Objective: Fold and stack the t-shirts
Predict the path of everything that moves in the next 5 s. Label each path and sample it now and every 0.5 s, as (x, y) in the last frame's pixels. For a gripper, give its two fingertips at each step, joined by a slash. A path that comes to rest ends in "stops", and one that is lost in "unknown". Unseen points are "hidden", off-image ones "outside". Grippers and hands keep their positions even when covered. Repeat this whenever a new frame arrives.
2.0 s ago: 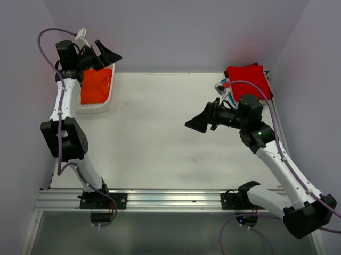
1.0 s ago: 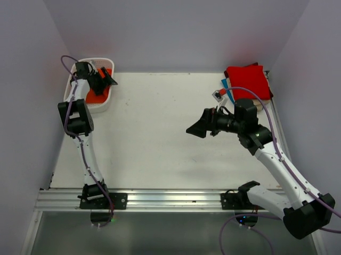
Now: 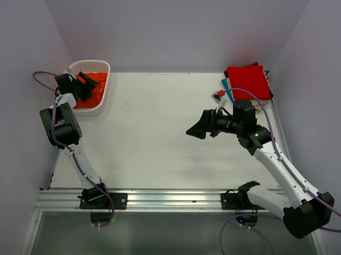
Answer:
orange t-shirt: (89, 91) (93, 90) (97, 90) (119, 75) (162, 119) (169, 151) (166, 154) (166, 154) (166, 154) (173, 148) (173, 140)
robot's left gripper: (92, 93)/(99, 84) (105, 94)/(109, 90) (109, 86)/(109, 86) (119, 42)/(120, 42) (162, 100)/(162, 100) (159, 159)/(159, 159) (152, 168)/(153, 168) (151, 168)/(151, 168) (150, 168)/(150, 168) (142, 151)/(142, 151) (114, 111)/(134, 106)
robot's right gripper: (187, 132)/(197, 128) (187, 132)/(197, 128) (187, 134)/(197, 131) (192, 129)/(205, 126) (211, 115)/(229, 116) (205, 118)/(223, 119) (170, 119)/(183, 117) (167, 113)/(182, 112) (173, 118)/(173, 118) (193, 105)/(193, 105) (215, 113)/(215, 113)

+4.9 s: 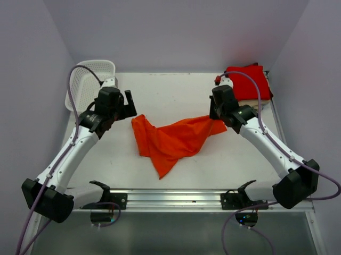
orange t-shirt: (173, 140) (174, 140) (174, 140) (174, 140) (175, 141) (176, 136) (177, 125) (193, 106) (182, 111) (161, 85) (161, 97)
robot's left gripper: (116, 113)/(135, 109) (140, 141)/(156, 141) (143, 166)/(158, 165) (154, 170)/(166, 167) (165, 171)/(166, 171) (176, 122)/(176, 122) (152, 74)/(152, 74) (116, 58)/(116, 58) (139, 47)/(139, 47) (105, 48)/(105, 48) (92, 59)/(92, 59)
robot's right gripper: (213, 111)/(213, 111) (216, 116)/(216, 116) (214, 117)/(215, 117) (214, 119)/(215, 119) (214, 121)/(215, 121) (216, 120)/(217, 120) (222, 109)/(222, 109) (262, 85)/(263, 85) (228, 67)/(229, 67) (231, 66)/(231, 66) (236, 79)/(237, 79)

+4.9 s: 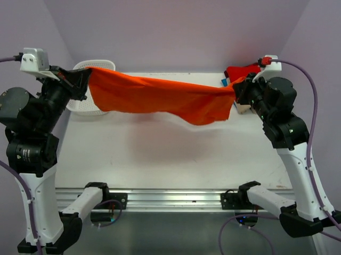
orange t-shirt: (161, 97) (161, 97) (164, 101) (169, 112) (168, 135) (172, 145) (172, 145) (172, 144) (163, 137) (157, 128) (155, 123)
robot's left gripper: (89, 67)/(90, 67) (122, 46)/(122, 46) (108, 46)/(108, 46) (121, 127)/(121, 127) (127, 150)/(127, 150) (119, 142)/(135, 138) (146, 118)/(146, 118) (155, 120)/(155, 120) (151, 111)/(151, 111) (143, 98)/(143, 98) (143, 98)/(144, 98)
robot's right gripper: (236, 84)/(236, 84) (219, 40)/(220, 40) (214, 75)/(214, 75) (212, 113)/(212, 113) (213, 147)/(215, 147) (211, 144)/(226, 143) (210, 124)/(210, 124) (205, 122)/(205, 122) (207, 122)/(208, 122) (205, 131)/(208, 132) (204, 148)/(206, 148)

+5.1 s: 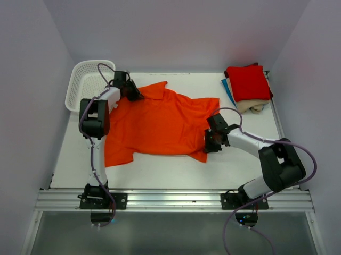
orange t-shirt: (155, 123) (156, 124) (159, 126) (162, 127) (162, 136) (163, 139) (163, 139) (164, 139) (169, 140) stops
robot's left gripper: (143, 98)/(144, 98) (143, 98)/(144, 98) (144, 98)/(144, 98) (144, 98)/(144, 98) (139, 114)/(139, 114) (140, 100)/(141, 99) (147, 94)/(148, 94) (147, 98)/(147, 98) (153, 98)/(154, 98) (168, 104)/(175, 104) (164, 106)/(170, 106)
robot's right gripper: (204, 151)/(206, 151) (203, 155)/(205, 155) (213, 163)/(213, 163) (213, 158)/(223, 160) (206, 130)/(219, 133) (203, 125)/(214, 127) (198, 127)/(198, 127) (204, 128)/(204, 128) (210, 130)/(210, 130) stops

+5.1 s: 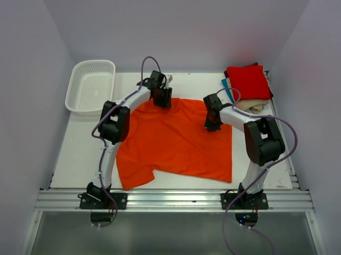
robot's left gripper: (165, 107)/(171, 108) (165, 107)/(170, 108) (163, 105)/(163, 105) (143, 84)/(144, 84) (161, 100)/(170, 103) (161, 102)/(169, 105) (164, 106)/(169, 108) (165, 106)/(165, 106) (149, 91)/(150, 91) (138, 84)/(140, 85) (132, 72)/(148, 72)

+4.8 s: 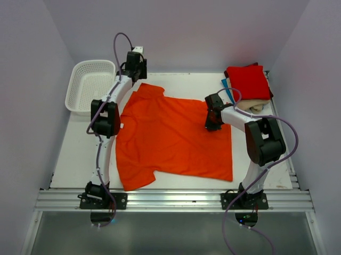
orange t-shirt: (169, 137) (172, 139) (173, 139) (173, 139) (172, 138) (170, 126) (169, 123) stops
robot's left gripper: (136, 74)/(145, 74) (131, 72)/(148, 72) (143, 110)/(150, 110) (159, 107)/(159, 107) (147, 109)/(147, 109) (142, 103)/(142, 103) (137, 80)/(139, 79) (119, 118)/(135, 114) (123, 153)/(138, 153) (125, 166)/(138, 167) (123, 172)/(136, 172)
robot's right gripper: (210, 130)/(210, 130) (206, 130)/(212, 131) (207, 117)/(214, 118) (208, 122)/(208, 122) (204, 122)/(204, 122) (197, 108)/(197, 108) (195, 99)/(200, 100) (201, 104)/(218, 106) (214, 128)/(232, 131) (217, 135)/(236, 138) (216, 139)/(234, 142)

